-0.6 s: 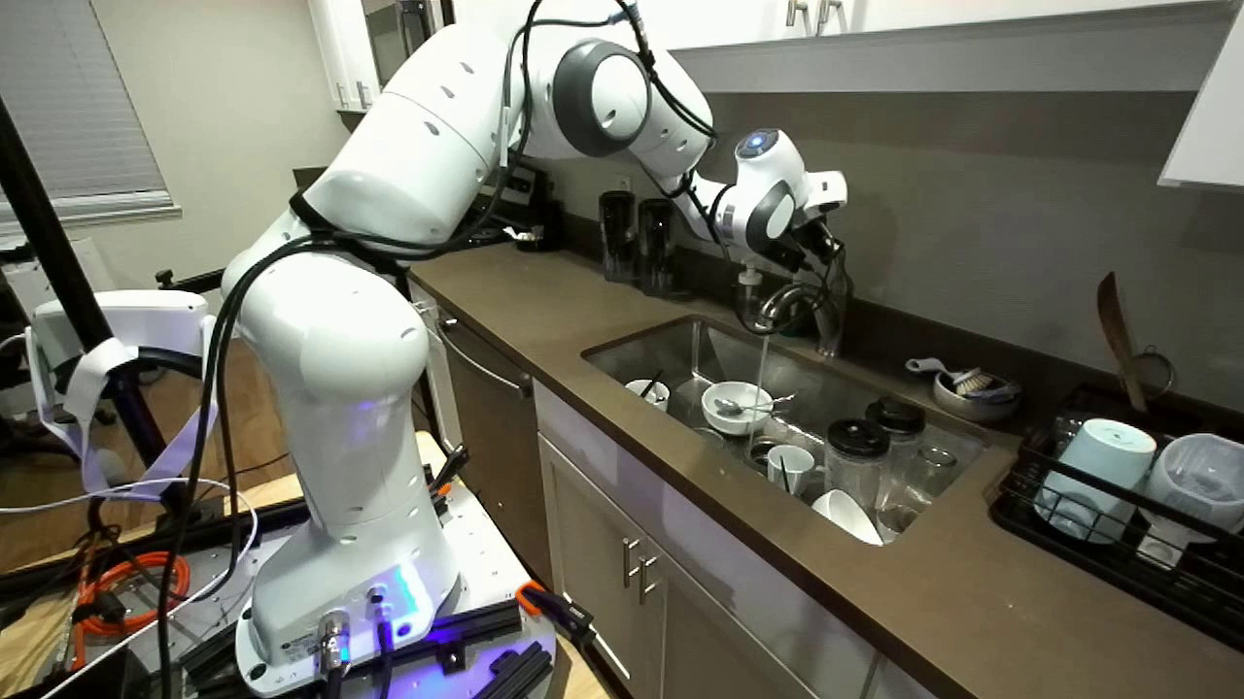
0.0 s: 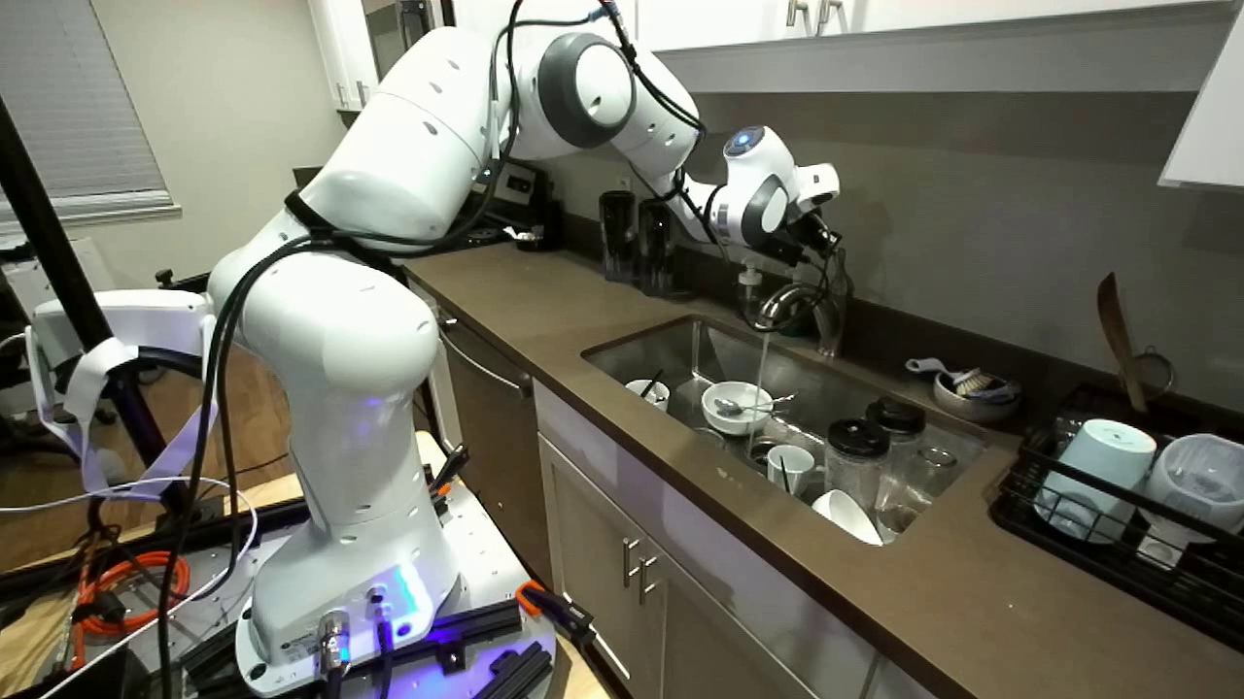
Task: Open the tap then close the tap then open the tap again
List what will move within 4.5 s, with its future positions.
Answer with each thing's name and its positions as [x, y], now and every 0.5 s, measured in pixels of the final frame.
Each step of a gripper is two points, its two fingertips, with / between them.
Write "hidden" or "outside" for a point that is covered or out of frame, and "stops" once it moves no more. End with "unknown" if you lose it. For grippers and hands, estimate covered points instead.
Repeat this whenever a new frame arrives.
gripper: [828, 256]/[828, 255] [824, 262]/[824, 262] [834, 263]/[834, 263] [835, 262]/[834, 262] [834, 246]/[834, 246] [841, 215]/[840, 215] [836, 219]/[835, 219] [825, 227]/[825, 227] [816, 233]/[816, 233] [805, 232]/[805, 232]

